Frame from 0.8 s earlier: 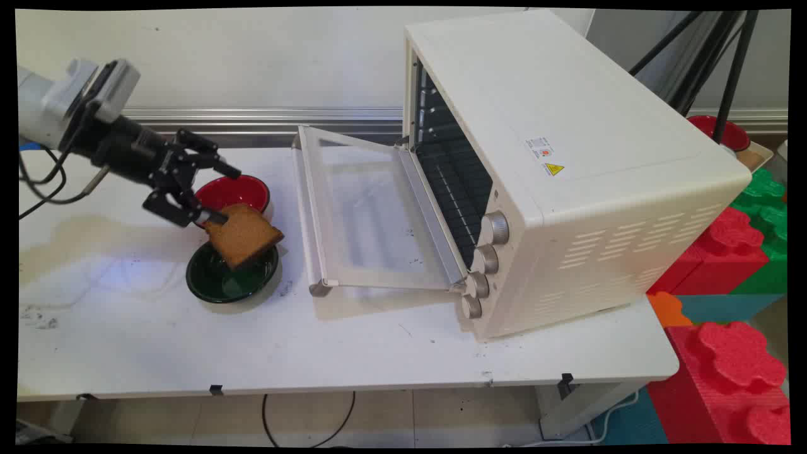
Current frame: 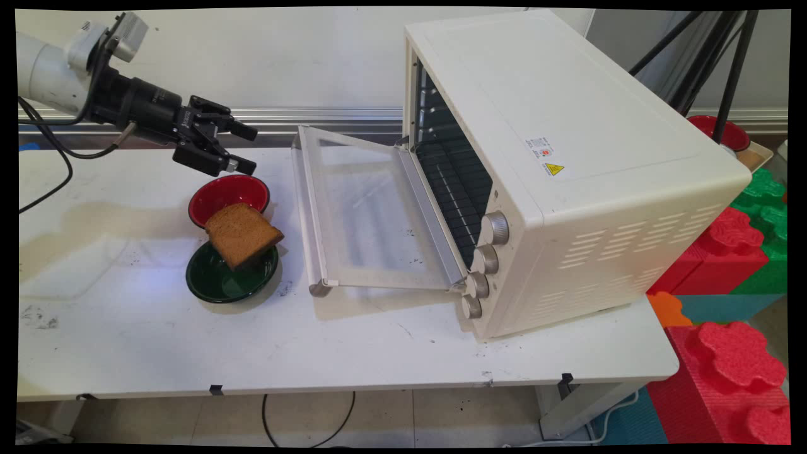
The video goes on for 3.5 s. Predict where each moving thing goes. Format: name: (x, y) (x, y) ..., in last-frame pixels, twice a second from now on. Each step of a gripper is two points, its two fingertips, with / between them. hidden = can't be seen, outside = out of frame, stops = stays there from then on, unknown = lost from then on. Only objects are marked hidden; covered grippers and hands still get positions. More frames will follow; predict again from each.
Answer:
white oven door with glass window: (373, 209) (373, 209) (373, 209) (373, 209) (373, 209) (374, 207) (380, 196) (386, 184)
black robot gripper: (256, 135)/(253, 169) (262, 149)/(260, 183) (268, 163)/(267, 196) (279, 180)/(278, 206) (294, 195)/(293, 205) (299, 193)/(299, 199) (309, 174)/(309, 181) (319, 154)/(319, 160)

